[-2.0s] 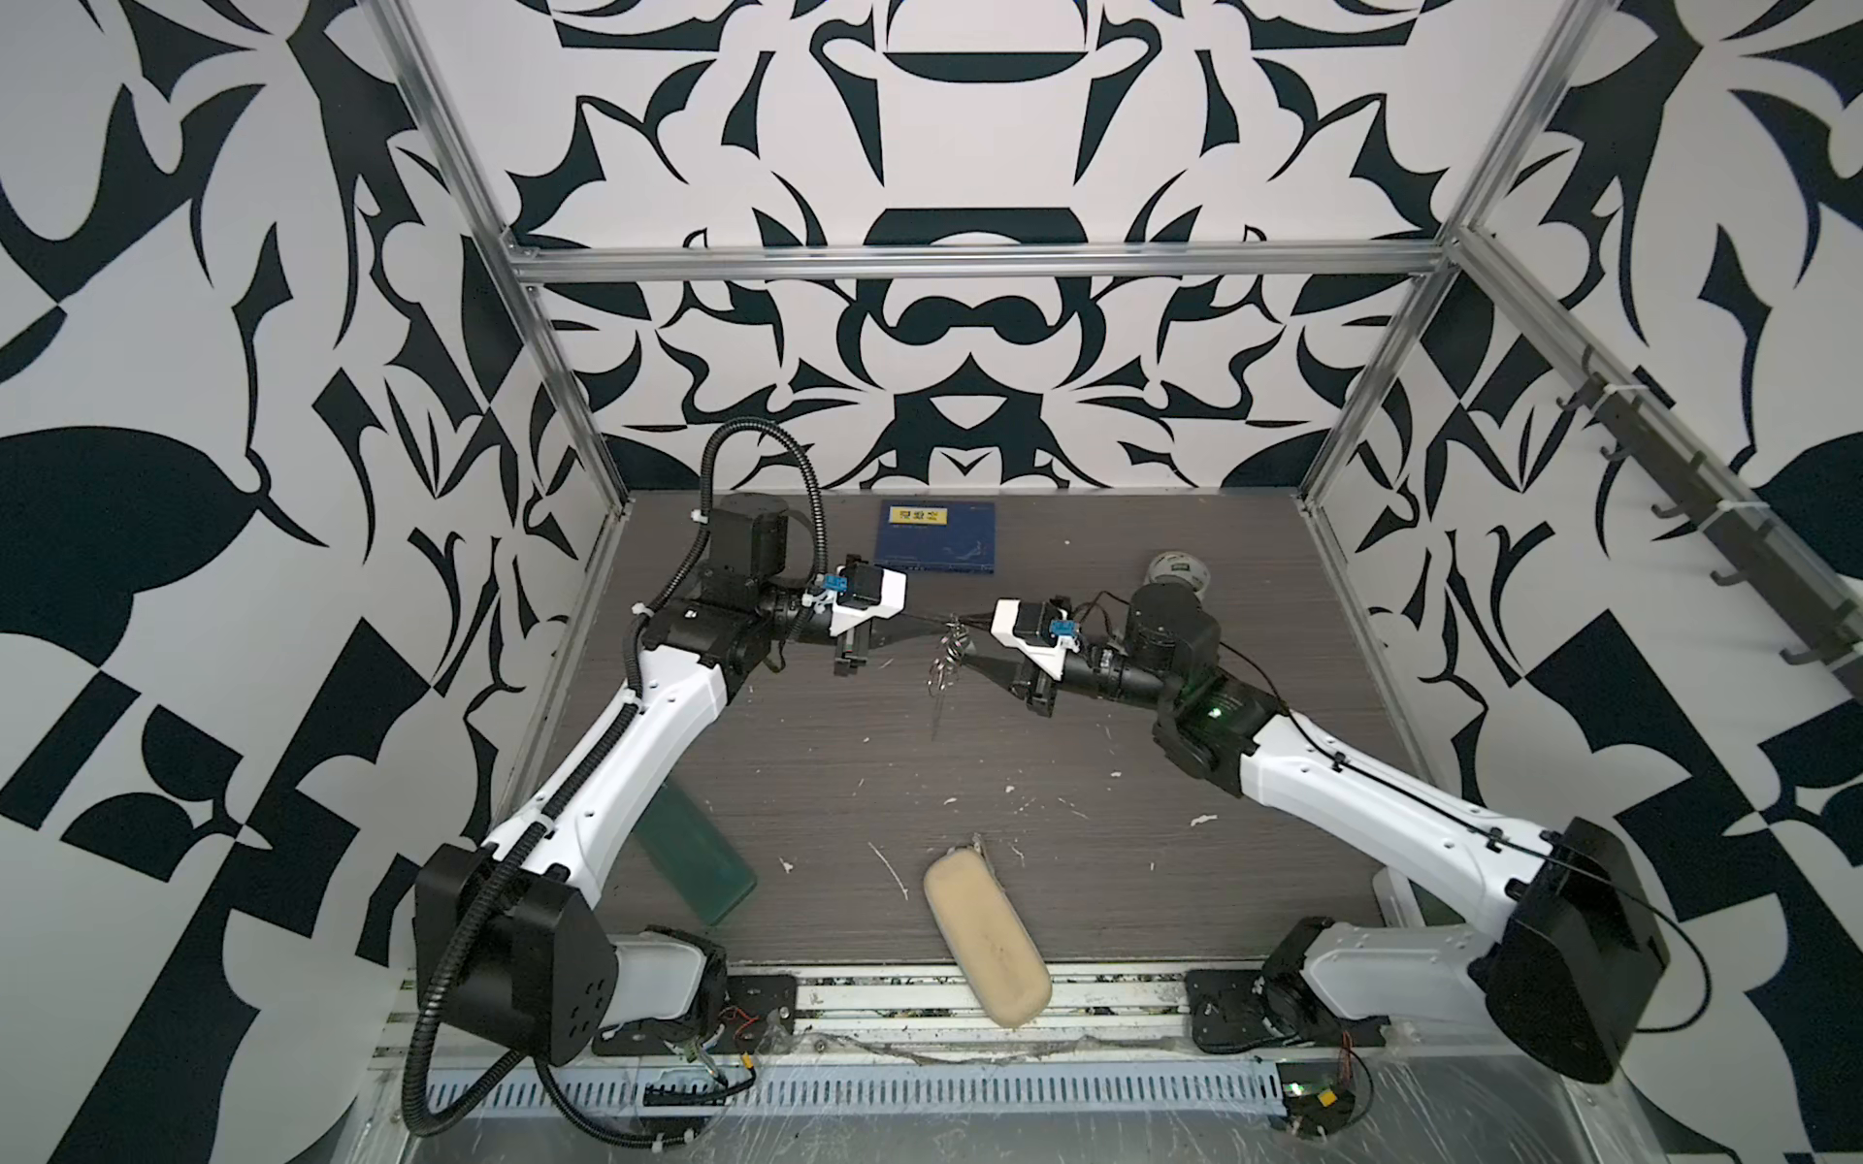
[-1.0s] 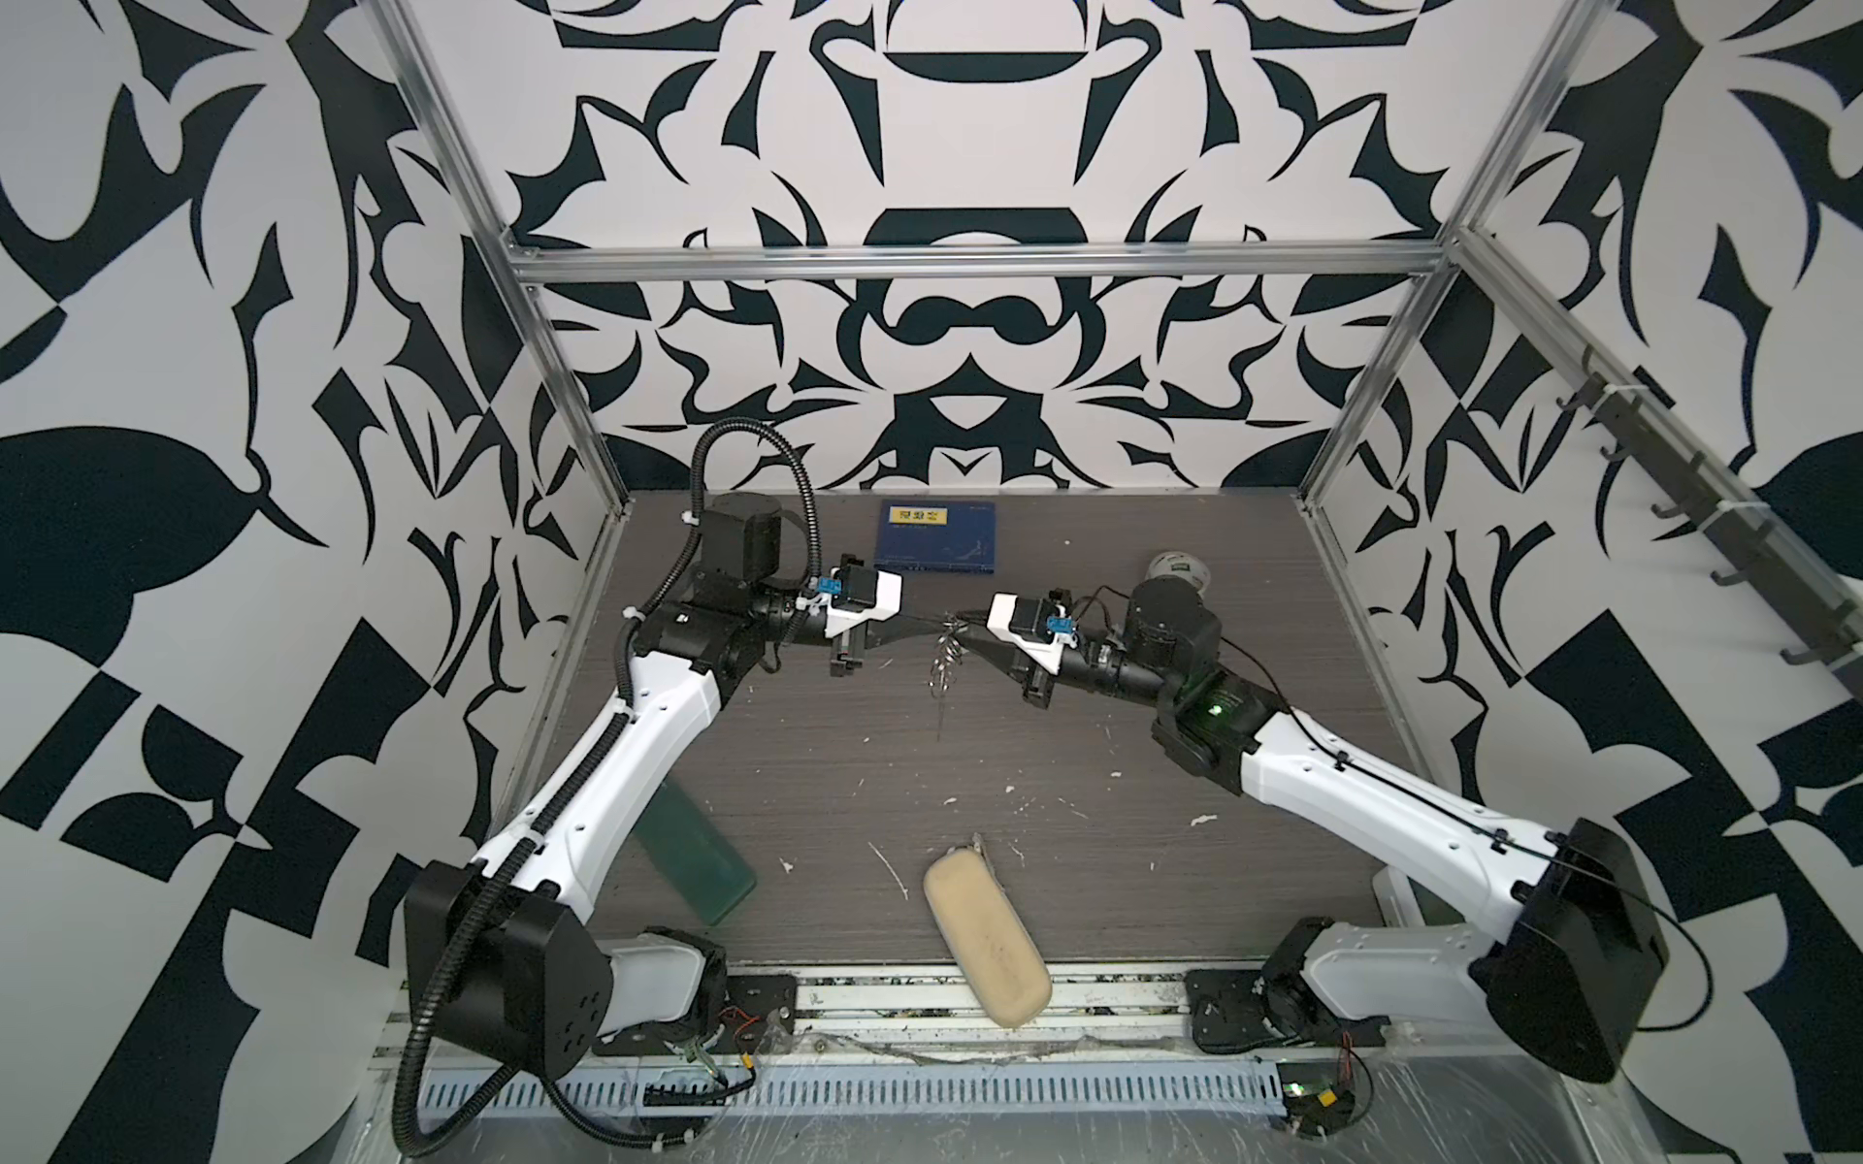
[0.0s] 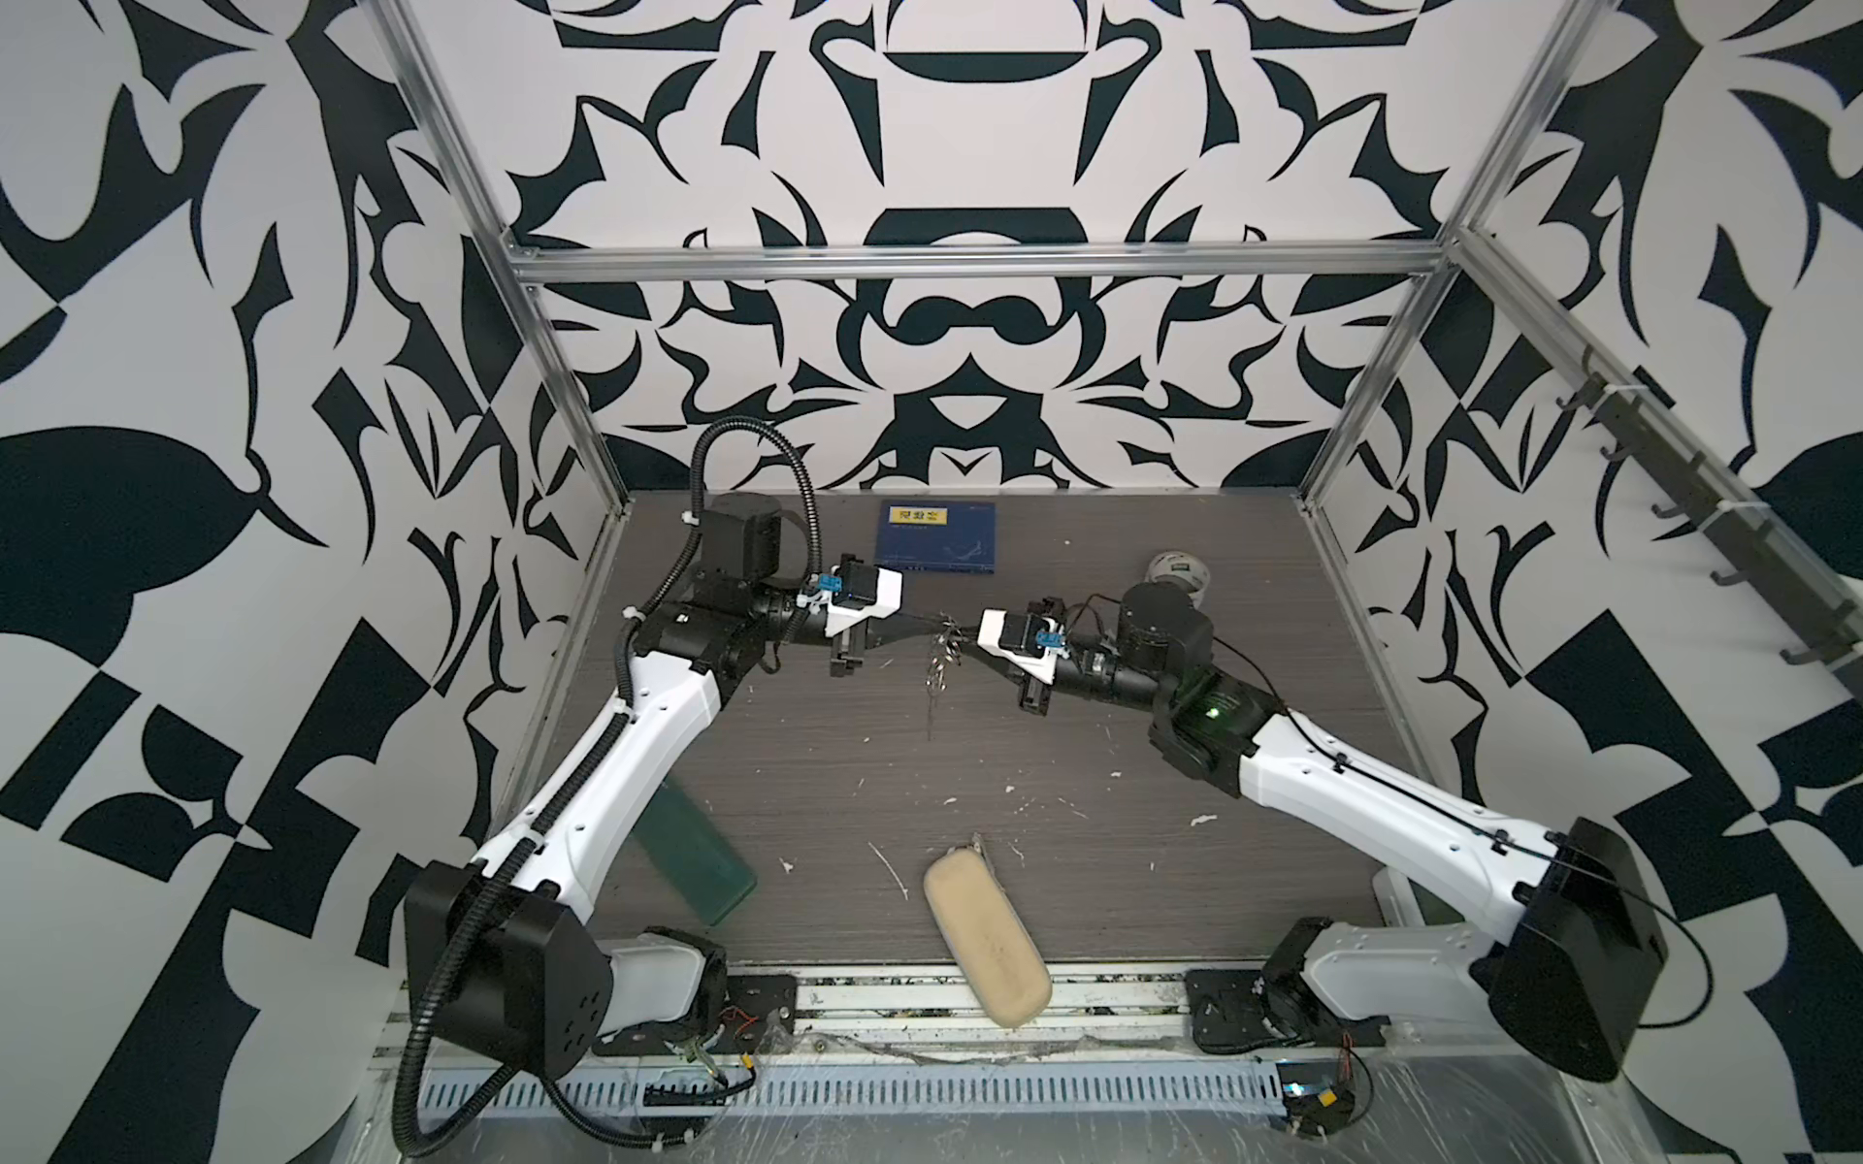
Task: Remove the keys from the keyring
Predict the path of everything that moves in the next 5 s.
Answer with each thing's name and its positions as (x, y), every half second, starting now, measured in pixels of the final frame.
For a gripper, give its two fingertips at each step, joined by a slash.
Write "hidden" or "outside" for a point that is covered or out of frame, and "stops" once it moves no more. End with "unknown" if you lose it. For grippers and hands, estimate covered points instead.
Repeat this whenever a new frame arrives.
metal keyring with keys: (943, 658) (955, 664) (955, 672) (947, 660) (948, 653) (949, 652) (949, 652) (951, 652) (955, 638) (955, 629) (955, 599)
robot's left gripper: (945, 623)/(945, 624) (944, 623)/(944, 623) (944, 630)/(944, 631) (944, 625)/(944, 625) (949, 621)/(949, 621) (952, 623)/(952, 624) (955, 622)/(954, 622) (960, 620)/(959, 620) (957, 604)/(957, 605) (953, 595)/(953, 596) (955, 579)/(955, 580)
robot's right gripper: (948, 642)/(951, 632) (960, 635)/(961, 632) (970, 635)/(970, 632) (971, 626)/(971, 623) (976, 620)/(976, 617) (971, 624)/(970, 621) (969, 626)/(968, 623) (971, 628)/(970, 625) (973, 605)/(973, 602) (971, 591)/(971, 588) (967, 576)/(967, 573)

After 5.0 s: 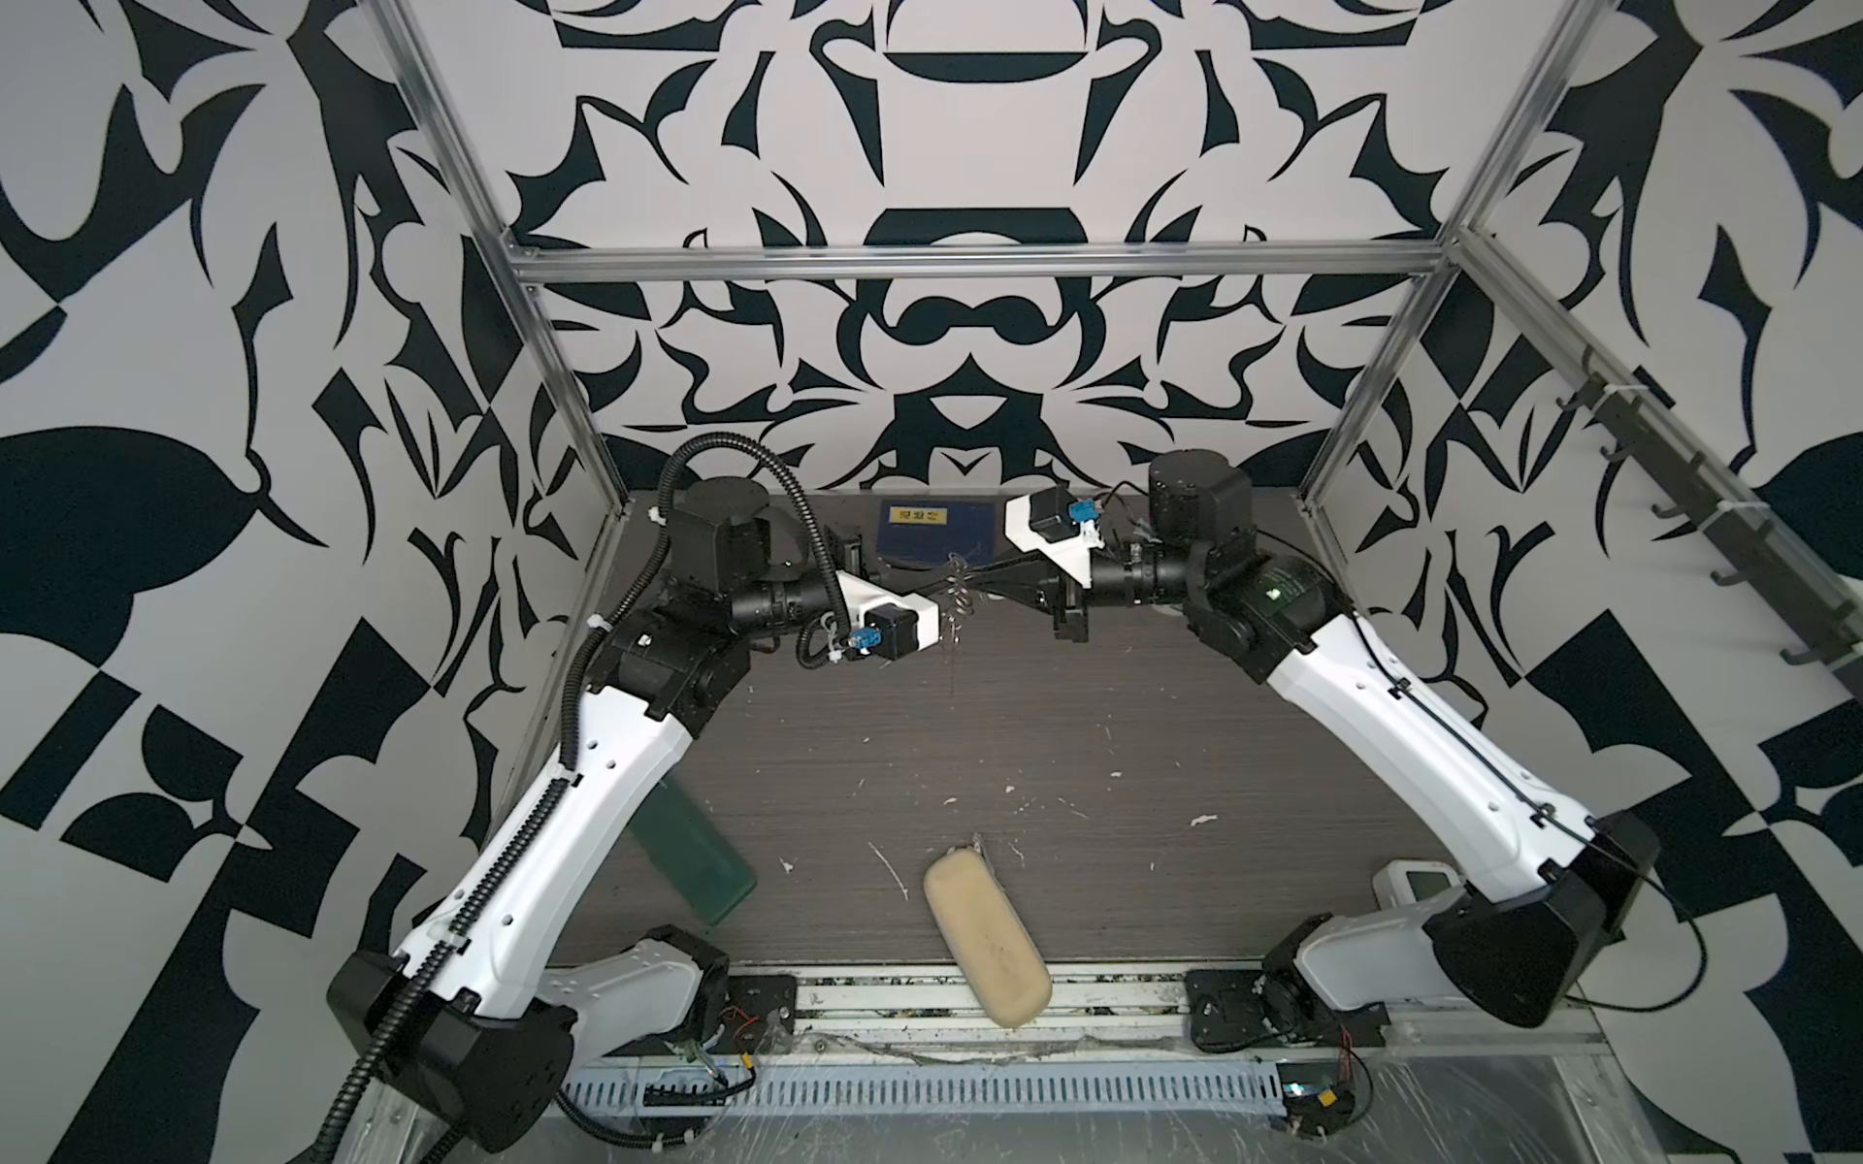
metal keyring with keys: (955, 599) (958, 597) (965, 592) (969, 595) (969, 597) (969, 596) (966, 590) (959, 583) (961, 596) (977, 644) (976, 662)
robot's left gripper: (955, 579)/(955, 580) (955, 568)/(955, 569) (962, 569)/(962, 570) (970, 572)/(970, 573) (974, 574)/(974, 574) (975, 571)/(975, 572) (979, 569)/(979, 570) (981, 565)/(981, 566) (981, 567)/(981, 568) (977, 596)/(977, 597) (971, 625)/(971, 626)
robot's right gripper: (967, 576)/(968, 573) (962, 568)/(963, 564) (968, 568)/(969, 565) (978, 567)/(977, 564) (981, 567)/(980, 564) (983, 563)/(982, 560) (976, 559)/(972, 544) (974, 548)/(969, 530) (977, 549)/(976, 543) (994, 578)/(994, 559) (1006, 615)/(1008, 592)

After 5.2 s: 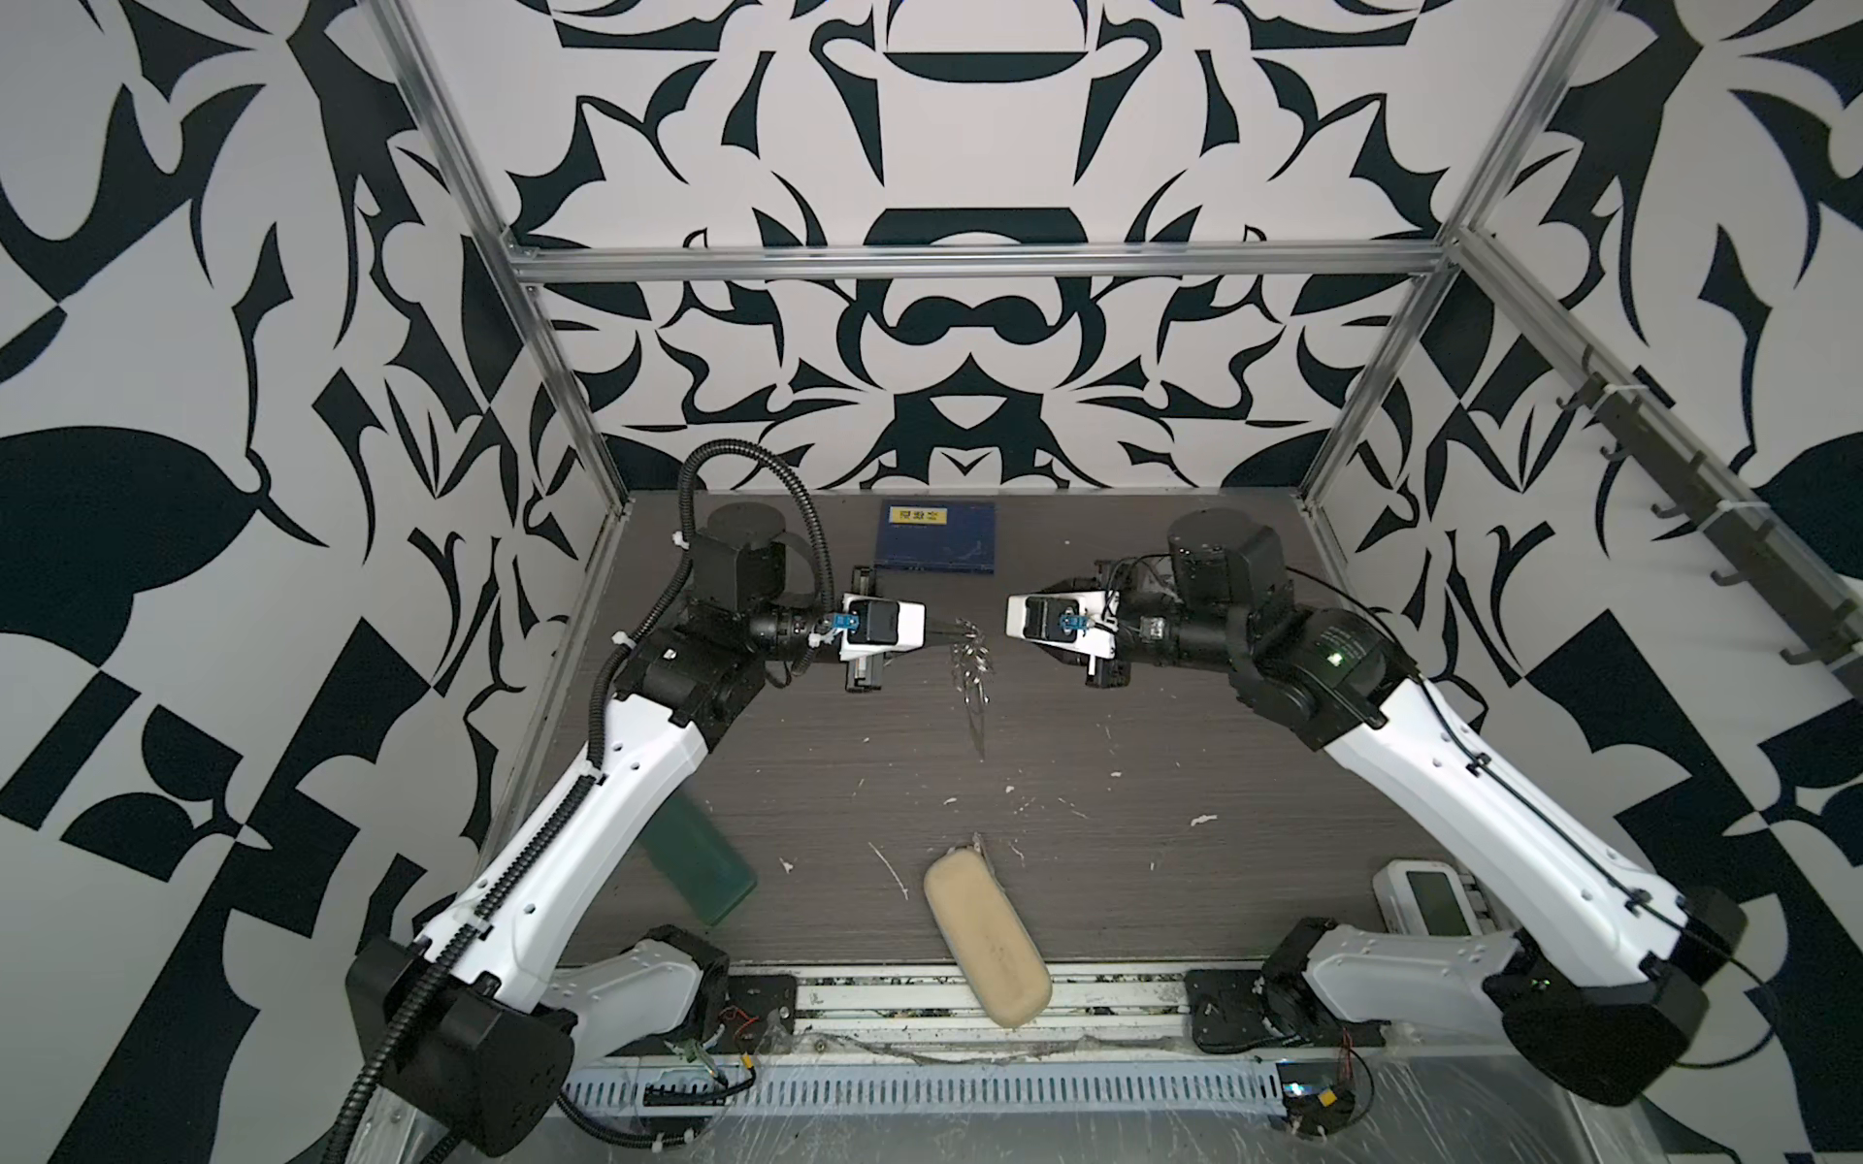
metal keyring with keys: (972, 669) (967, 695) (963, 706) (959, 717) (956, 720) (952, 714) (949, 707) (955, 698) stops
robot's left gripper: (968, 633)/(968, 634) (961, 660)/(961, 661) (961, 667)/(960, 668) (955, 676)/(955, 676) (954, 679)/(954, 679) (952, 679)/(952, 679) (948, 660)/(947, 674) (942, 650)/(942, 666) stops
robot's right gripper: (1014, 626)/(1016, 599) (1009, 637)/(1013, 616) (987, 655)/(989, 637) (973, 688)/(975, 666) (964, 683)/(964, 674) (960, 682)/(960, 682) (965, 667)/(965, 666) (970, 661)/(970, 661) (969, 663)/(969, 662) (956, 664)/(956, 664) (977, 664)/(982, 631)

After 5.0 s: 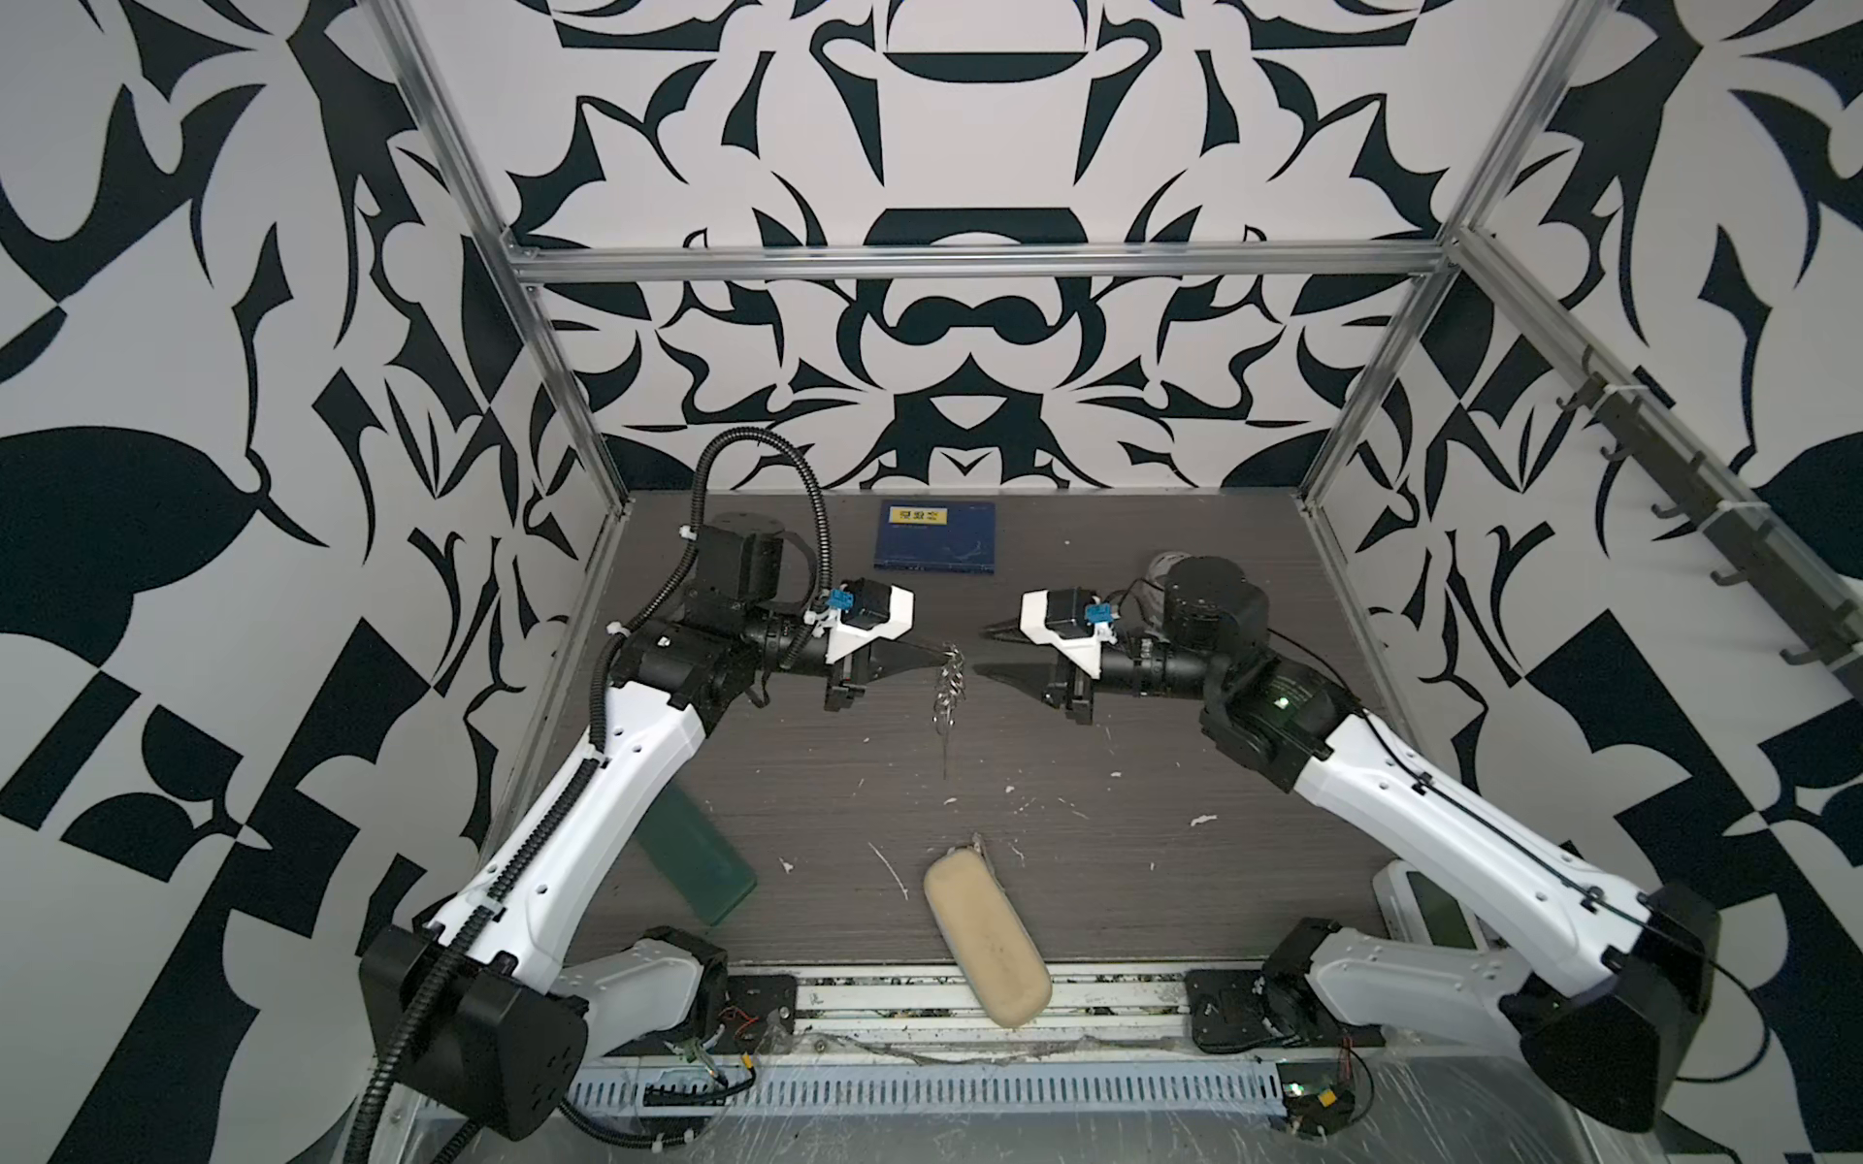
metal keyring with keys: (949, 690) (948, 689) (947, 688) (944, 688) (937, 693) (943, 692) (962, 688) (960, 673) (950, 650) stops
robot's left gripper: (945, 654)/(945, 655) (945, 651)/(945, 652) (946, 649)/(946, 649) (946, 649)/(946, 649) (946, 649)/(946, 649) (945, 647)/(945, 647) (946, 648)/(946, 649) (946, 634)/(946, 635) (944, 622)/(944, 622) (945, 614)/(945, 615) (943, 606)/(943, 607)
robot's right gripper: (977, 664)/(982, 631) (976, 682)/(984, 644) (954, 678)/(963, 640) (952, 665)/(957, 645) (944, 677)/(950, 649) (951, 657)/(952, 654) (970, 653)/(970, 650) (975, 631)/(975, 628) (974, 618)/(974, 614) (975, 608)/(975, 604) (975, 596)/(974, 593)

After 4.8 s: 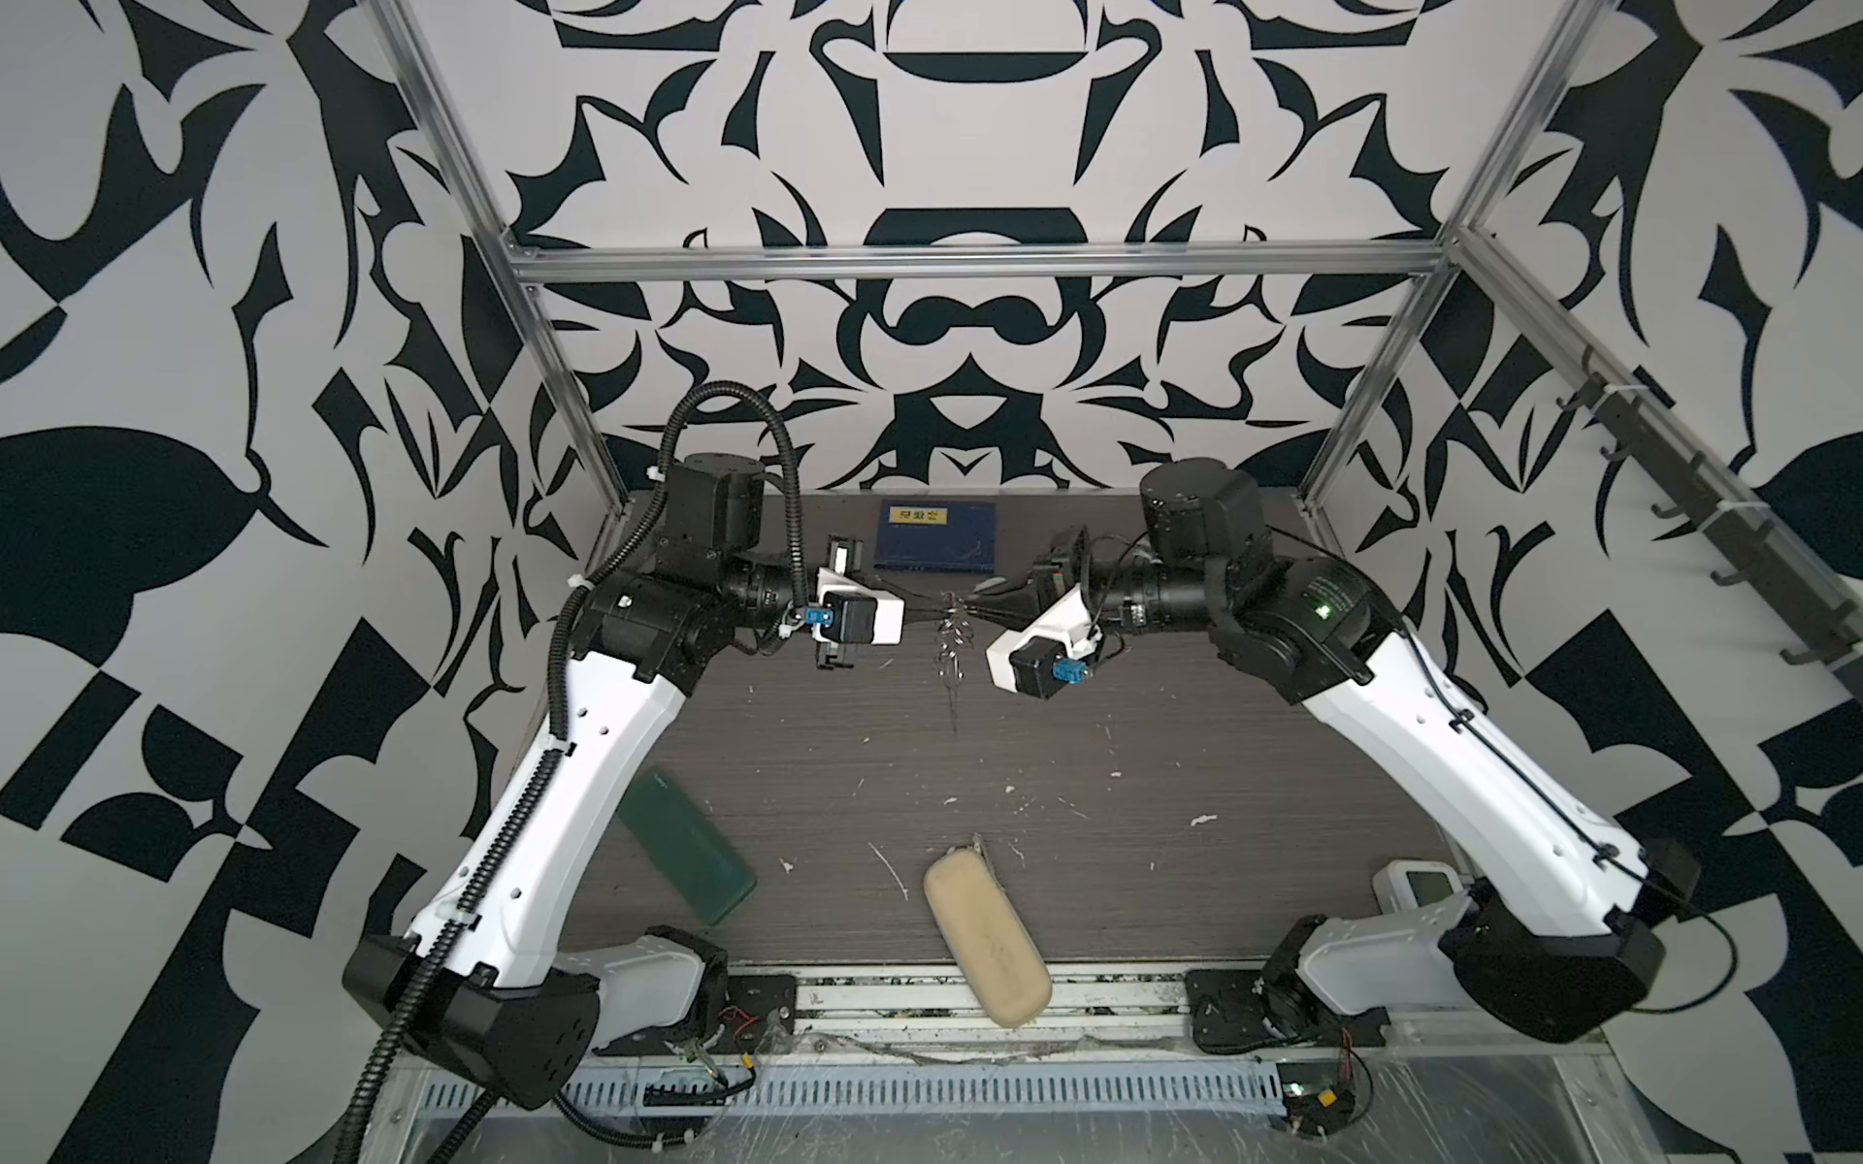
metal keyring with keys: (952, 646) (951, 633) (945, 626) (941, 627) (933, 629) (935, 623) (947, 614) (966, 602) (976, 604) stops
robot's left gripper: (943, 609)/(943, 609) (942, 597)/(942, 598) (940, 593)/(940, 594) (936, 591)/(936, 592) (931, 590)/(931, 590) (936, 584)/(936, 585) (949, 577)/(949, 577) (961, 571)/(961, 571) stops
robot's right gripper: (975, 600)/(974, 597) (970, 586)/(969, 583) (961, 574)/(960, 571) (956, 580)/(955, 576) (948, 580)/(947, 577) (948, 579)/(947, 576) (960, 571)/(959, 568) (974, 563)/(973, 560) (979, 556)/(979, 552) (986, 560)/(985, 557) (987, 568)/(986, 565)

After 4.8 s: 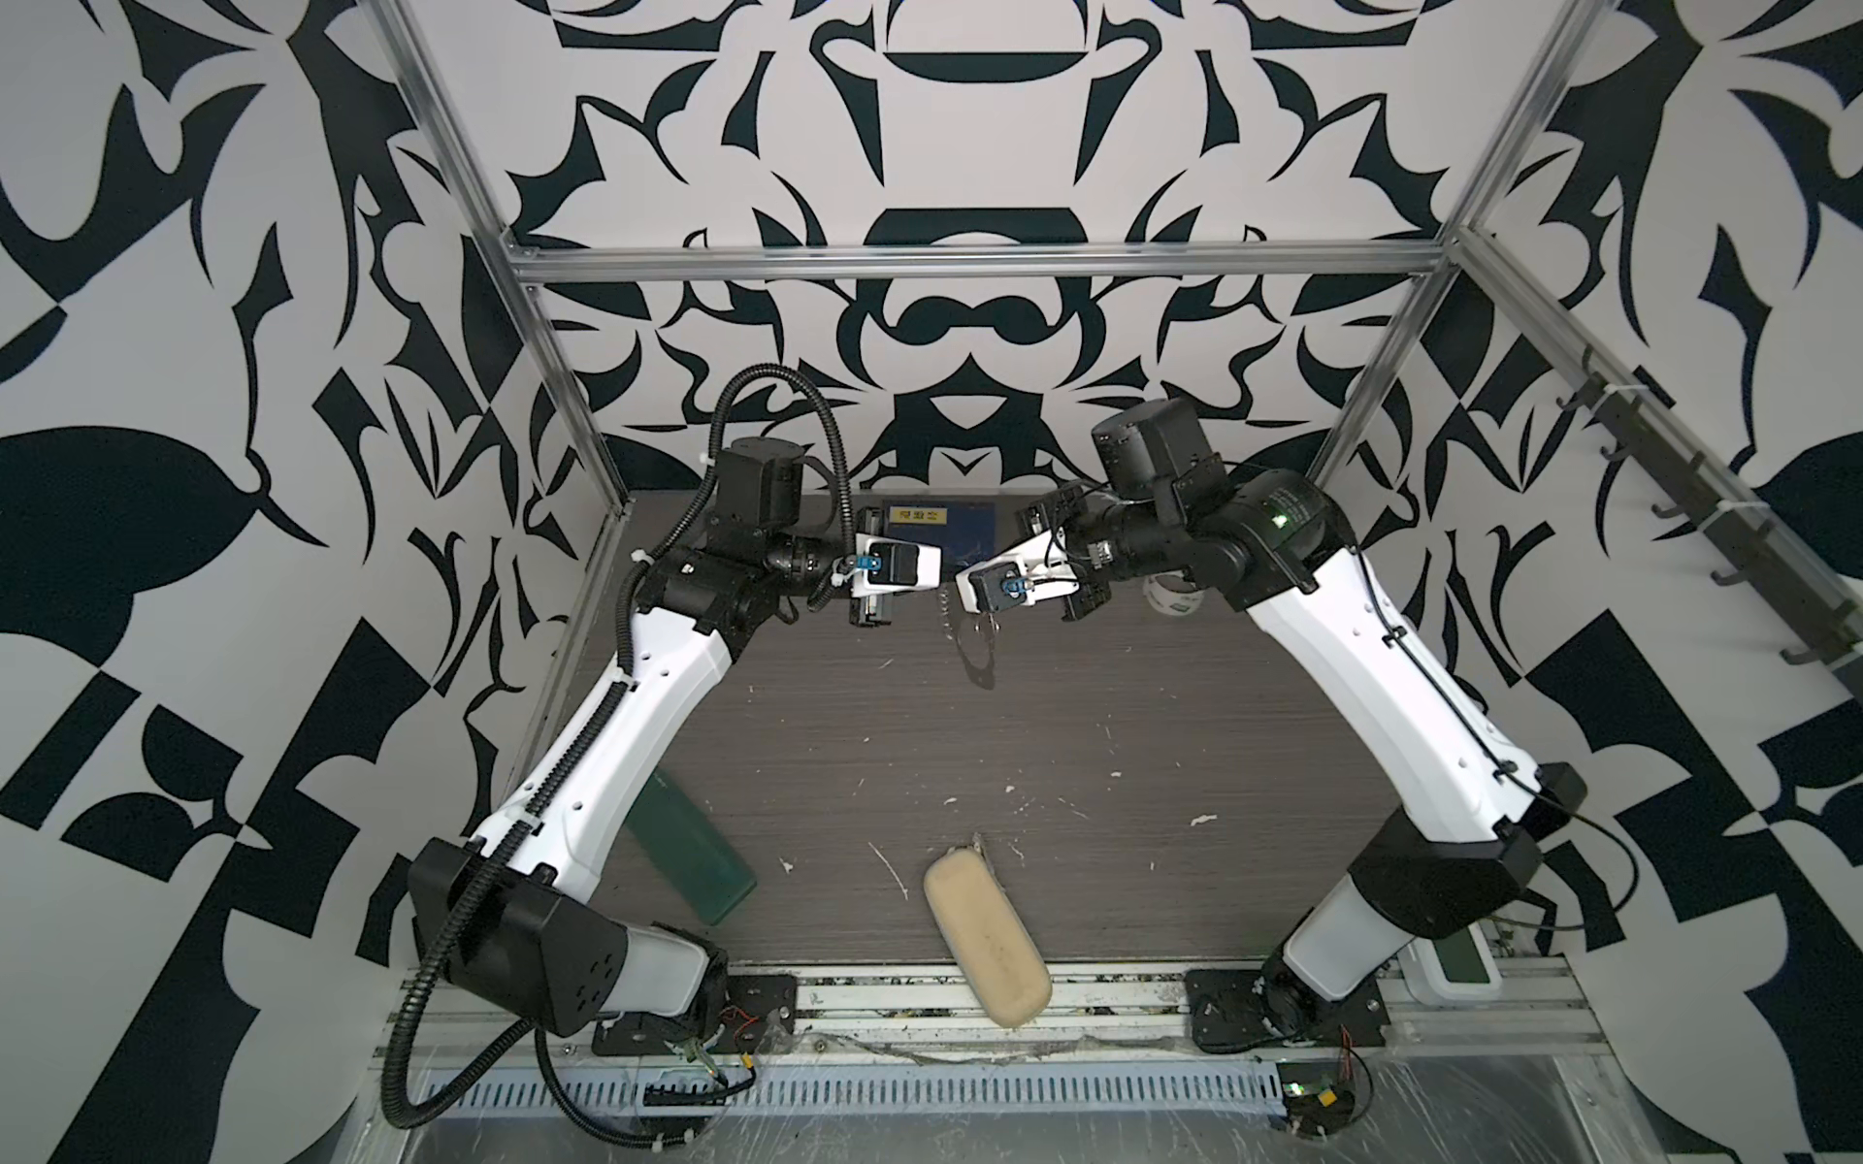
metal keyring with keys: (969, 617) (975, 617) (987, 626) (981, 615) (980, 608) (974, 599) (970, 599) (972, 590) (989, 588) (990, 581) (985, 565)
robot's left gripper: (970, 575)/(970, 576) (969, 579)/(969, 579) (971, 581)/(971, 582) (973, 571)/(973, 572) (977, 567)/(977, 568) (974, 558)/(974, 558) (970, 561)/(970, 562) (971, 552)/(971, 553) (985, 546)/(985, 547) (991, 545)/(991, 545) (986, 530)/(986, 531)
robot's right gripper: (986, 568)/(986, 565) (989, 569)/(988, 566) (1000, 577)/(1000, 574) (998, 561)/(998, 557) (1001, 554)/(1000, 551) (991, 548)/(990, 545) (991, 552)/(990, 550) (997, 532)/(996, 530) (1013, 538)/(1011, 535) (1007, 544)/(1005, 541) (997, 532)/(995, 530)

